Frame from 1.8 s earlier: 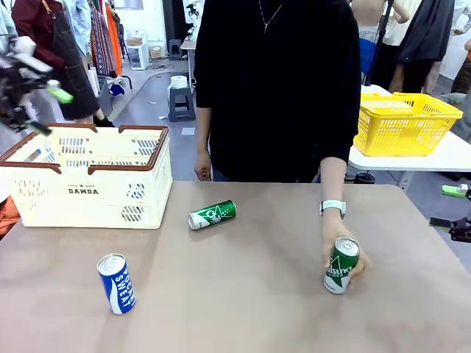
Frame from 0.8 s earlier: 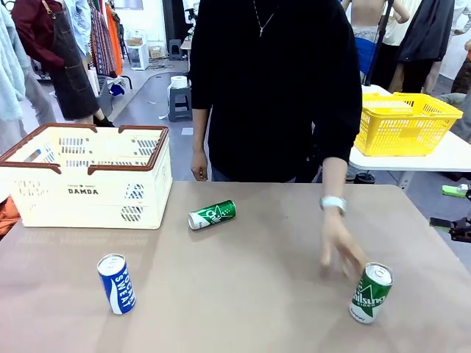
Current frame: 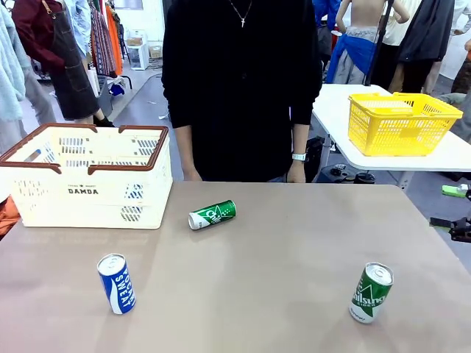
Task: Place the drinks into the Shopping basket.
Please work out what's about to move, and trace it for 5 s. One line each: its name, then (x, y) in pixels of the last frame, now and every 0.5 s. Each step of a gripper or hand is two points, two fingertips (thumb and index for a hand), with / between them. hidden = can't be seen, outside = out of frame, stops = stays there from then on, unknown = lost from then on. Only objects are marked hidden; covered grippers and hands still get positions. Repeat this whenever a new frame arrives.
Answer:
blue Pocari Sweat can: (116, 284) (116, 284) (116, 284) (116, 284) (116, 284) (116, 284) (116, 284) (115, 282) (110, 273) (105, 264) (82, 227)
hand on the left: (201, 185)/(196, 192) (194, 185)/(190, 192) (191, 185)/(187, 192) (203, 183)/(198, 191) (226, 184)/(221, 192) (232, 185)/(227, 192) (225, 185)/(220, 192) (219, 185)/(214, 192) (215, 185)/(210, 192) (210, 185)/(206, 193) (211, 185)/(207, 193)
hand on the right: (288, 184)/(293, 190) (282, 184)/(287, 191) (281, 184)/(286, 191) (291, 185)/(295, 192) (311, 189)/(315, 196) (317, 192)/(321, 199) (306, 189)/(309, 197) (297, 187)/(301, 195) stops
robot's left gripper: outside outside (35, 167)/(19, 203) (104, 223)/(59, 232) (111, 229)/(66, 235) (136, 249)/(93, 254) (138, 265)/(95, 268) (137, 273)/(97, 276) (129, 279)/(103, 280) (118, 259)/(91, 261) (80, 197)/(52, 200)

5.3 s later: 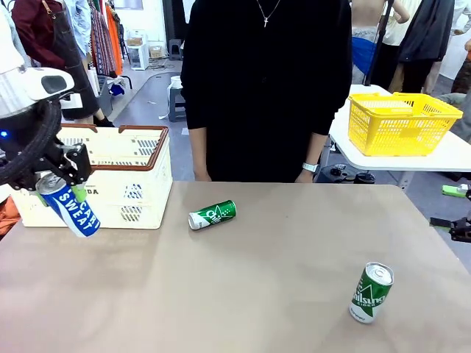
blue Pocari Sweat can: (68, 205) (63, 173) (78, 124) (87, 141) (90, 147) (93, 159) (96, 172) (99, 182) hidden hidden hidden
robot's left gripper: (81, 198)/(52, 202) (69, 162)/(41, 164) (89, 117)/(67, 118) (96, 136)/(76, 135) (100, 145)/(80, 144) (106, 173)/(87, 172) (107, 181)/(88, 180) (112, 172)/(83, 172) (100, 138)/(69, 143) (47, 106)/(29, 136) outside

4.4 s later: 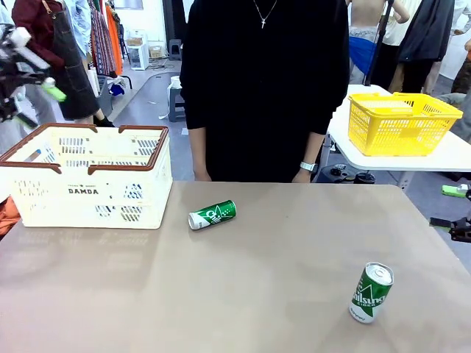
hand on the right: (291, 185)/(294, 193) (289, 184)/(293, 192) (288, 183)/(292, 190) (281, 148)/(285, 151) (258, 15)/(261, 2) outside outside outside outside (287, 161)/(291, 170) (292, 183)/(297, 190)
robot's left gripper: (62, 102)/(38, 127) outside outside outside outside (112, 143)/(89, 161) (200, 167)/(162, 167) (226, 177)/(192, 180) (229, 178)/(194, 181) (227, 180)/(197, 177) (221, 189)/(209, 174)

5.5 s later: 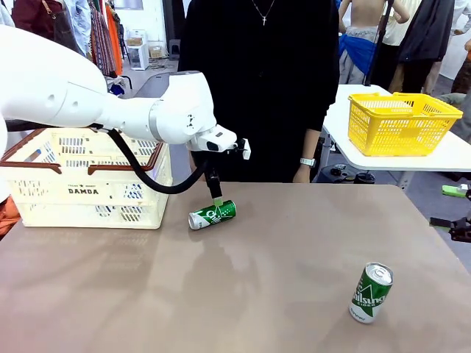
green Chilsung Cider can: (212, 215) (212, 215) (212, 215) (212, 215) (213, 215) (206, 182) (153, 134) (125, 135) (134, 162) hidden hidden
hand on the right: (292, 185)/(297, 192) (294, 184)/(298, 192) (301, 184)/(305, 192) (306, 185)/(311, 192) (305, 186)/(309, 193) (288, 185)/(293, 193) (283, 184)/(287, 191) (285, 184)/(289, 191) (288, 184)/(292, 192) stops
robot's left gripper: (219, 203)/(215, 186) (214, 216)/(210, 200) (218, 230)/(213, 214) (217, 226)/(213, 214) (217, 225)/(213, 215) (213, 192)/(205, 185) (181, 127)/(165, 126) (132, 136)/(115, 143) (150, 167)/(133, 173) (146, 179)/(129, 182) (148, 182)/(130, 184)

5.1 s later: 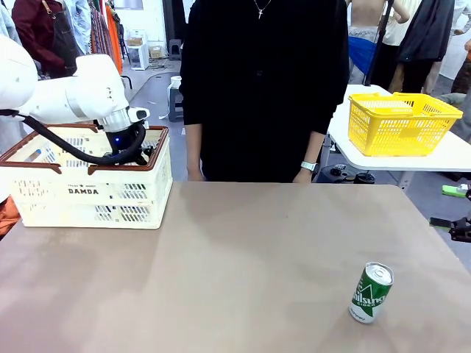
robot's left gripper: (149, 180)/(129, 183) (151, 175)/(124, 179) (147, 159)/(119, 161) (106, 116)/(73, 121) (71, 134)/(60, 157) (41, 197)/(43, 219) stops
robot's right gripper: (430, 219)/(442, 189) (430, 219)/(442, 189) (430, 219)/(442, 189) (430, 220)/(441, 189) (430, 220)/(441, 189) (430, 220)/(441, 189) (430, 219)/(441, 189) (430, 219)/(441, 189) (404, 227)/(394, 202) (394, 222)/(363, 217) (397, 221)/(365, 218)

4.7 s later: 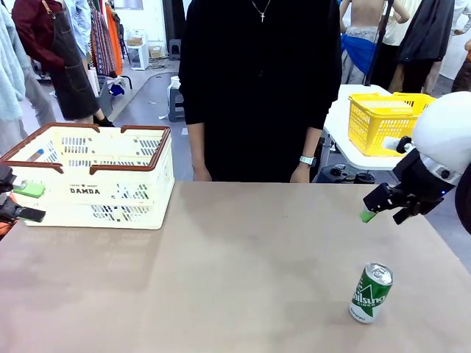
green Chilsung Cider can: (371, 293) (371, 293) (371, 293) (371, 293) (371, 293) (371, 293) (372, 294) (364, 285) (324, 238) (259, 222) (226, 239)
robot's right gripper: (397, 221)/(366, 217) (399, 223)/(366, 221) (403, 246)/(362, 249) (404, 275)/(361, 279) (407, 280)/(363, 281) (401, 282)/(359, 282) (391, 289)/(364, 290) (390, 288)/(365, 289) (373, 234)/(349, 240) (254, 211)/(235, 222) (222, 228)/(207, 243)

